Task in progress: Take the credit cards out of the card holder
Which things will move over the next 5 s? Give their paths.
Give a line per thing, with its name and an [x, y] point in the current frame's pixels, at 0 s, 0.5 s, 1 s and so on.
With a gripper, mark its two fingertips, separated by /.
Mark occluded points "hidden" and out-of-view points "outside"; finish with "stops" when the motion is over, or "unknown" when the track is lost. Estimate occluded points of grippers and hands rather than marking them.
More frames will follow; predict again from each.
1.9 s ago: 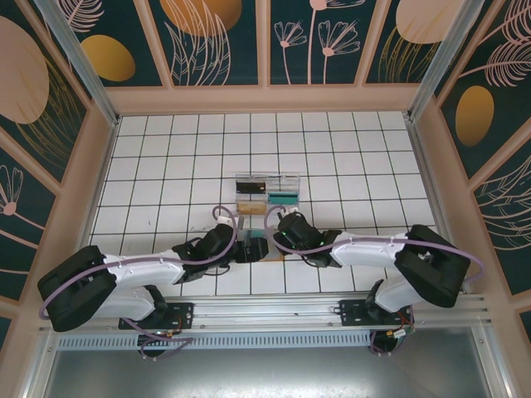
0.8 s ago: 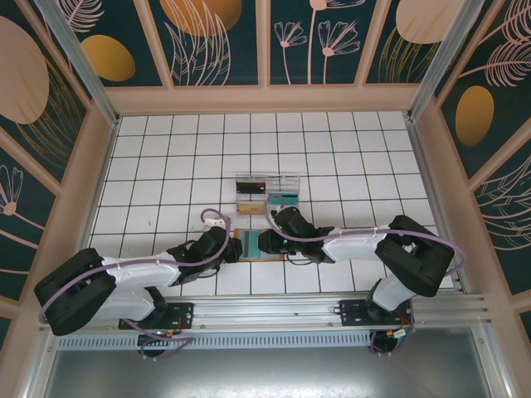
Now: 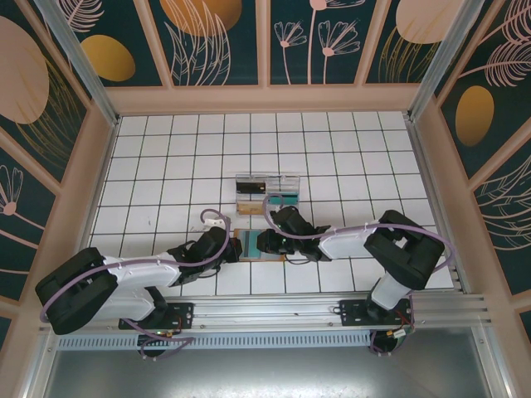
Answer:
teal credit card: [254, 244] [256, 243] [266, 238] [276, 233] [282, 214] hidden hidden hidden hidden hidden hidden
robot's left gripper: [240, 244]/[240, 244] [237, 243]/[237, 243] [235, 244]/[235, 244] [234, 244]/[235, 244] [224, 241]/[244, 238] [212, 234]/[236, 230] [206, 235]/[228, 232] stops
robot's right gripper: [258, 243]/[262, 243] [263, 241]/[263, 241] [271, 242]/[272, 242] [286, 240]/[286, 240] [288, 214]/[288, 214] [279, 187]/[279, 187] [280, 196]/[280, 196] [283, 197]/[283, 196] [284, 198]/[284, 198] [284, 200]/[284, 200] [282, 200]/[283, 190]

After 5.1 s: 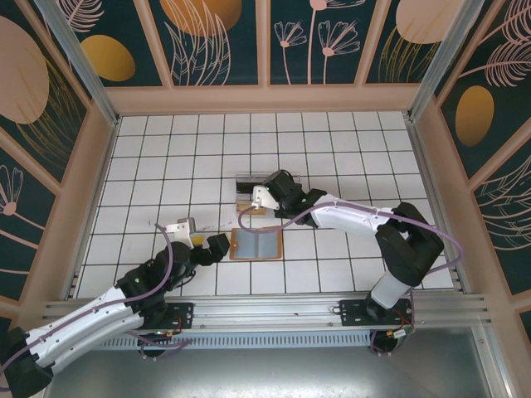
robot's left gripper: [203, 238]/[226, 235] [203, 238]/[226, 235] [203, 240]/[226, 237] [203, 240]/[226, 237] [204, 240]/[227, 238] [216, 245]/[236, 242] [230, 243]/[242, 240] [235, 244]/[245, 242] [236, 245]/[245, 243] [234, 244]/[244, 242] [230, 251]/[240, 249]
robot's right gripper: [282, 199]/[284, 189] [284, 191]/[286, 180] [280, 195]/[285, 180] [284, 197]/[289, 182] [284, 193]/[292, 178] [280, 205]/[289, 198] [278, 232]/[282, 230] [281, 241]/[282, 240] [280, 240]/[280, 239] stops

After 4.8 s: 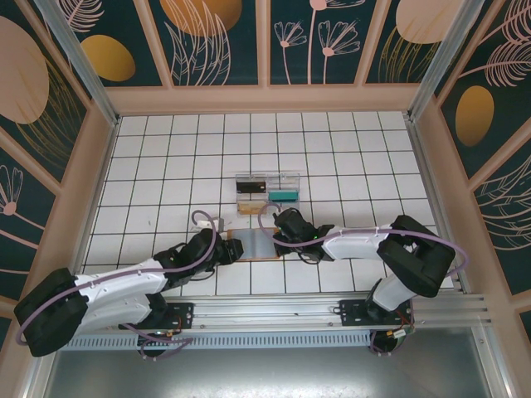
robot's left gripper: [231, 247]/[241, 245] [231, 250]/[242, 248] [229, 247]/[242, 245] [228, 244]/[242, 241] [230, 245]/[245, 242] [227, 241]/[243, 239] [231, 243]/[246, 241] [241, 243]/[256, 241] [248, 244]/[262, 242] [237, 233]/[252, 230] [225, 244]/[240, 242]

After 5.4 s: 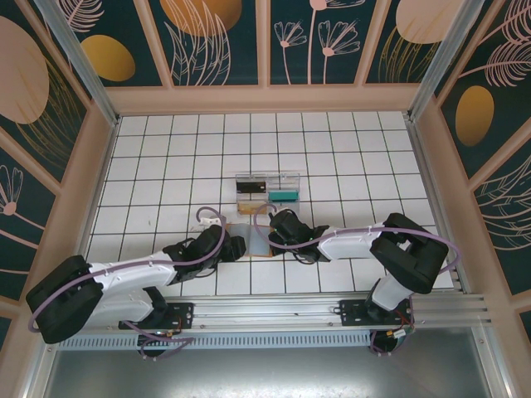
robot's left gripper: [226, 245]/[242, 243] [229, 245]/[244, 243] [235, 246]/[250, 244] [232, 244]/[256, 241] [227, 239]/[244, 238] [231, 242]/[243, 241] [231, 245]/[243, 243] [233, 242]/[246, 240] stops
robot's right gripper: [273, 238]/[274, 238] [273, 238]/[274, 238] [273, 238]/[274, 238] [273, 238]/[275, 237] [275, 233]/[280, 232] [262, 235]/[265, 234] [256, 233]/[259, 233] [254, 239]/[257, 239] stops

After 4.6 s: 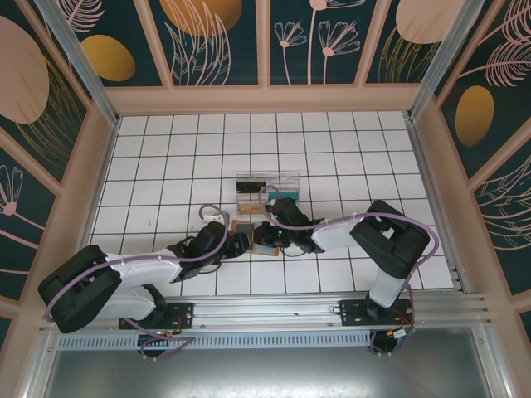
black credit card: [244, 236] [246, 236] [249, 235] [254, 235] [255, 235] [257, 235] [269, 234] [284, 228] [264, 202] hidden hidden
robot's left gripper: [234, 241]/[246, 239] [233, 238]/[246, 236] [238, 238]/[243, 237] [238, 239]/[240, 239] [239, 239]/[240, 239] [239, 239]/[240, 239] [239, 239]/[240, 239] [237, 239]/[240, 239] [222, 226]/[245, 222] [199, 233]/[221, 226] [193, 236]/[214, 229]
robot's right gripper: [254, 237]/[254, 237] [255, 236]/[256, 236] [258, 236]/[258, 236] [265, 236]/[265, 236] [261, 233]/[265, 234] [264, 235]/[264, 235] [278, 236]/[278, 236] [290, 228]/[291, 228] [281, 196]/[281, 196] [254, 192]/[254, 192] [254, 193]/[254, 193]

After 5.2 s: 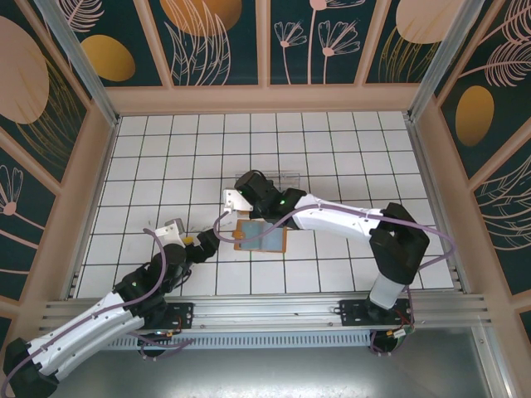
robot's left gripper: [192, 238]/[214, 230] [192, 239]/[214, 231] [192, 239]/[214, 231] [192, 239]/[214, 232] [193, 240]/[215, 232] [214, 243]/[227, 240] [234, 241]/[242, 240] [237, 241]/[245, 240] [238, 242]/[245, 240] [239, 244]/[247, 242] [242, 242]/[255, 240]
robot's right gripper: [253, 191]/[253, 191] [251, 191]/[251, 191] [254, 188]/[254, 188] [254, 187]/[255, 178] [253, 182]/[256, 173] [277, 206]/[283, 202] [291, 236]/[292, 235] [286, 237]/[286, 237] [284, 231]/[285, 231] stops

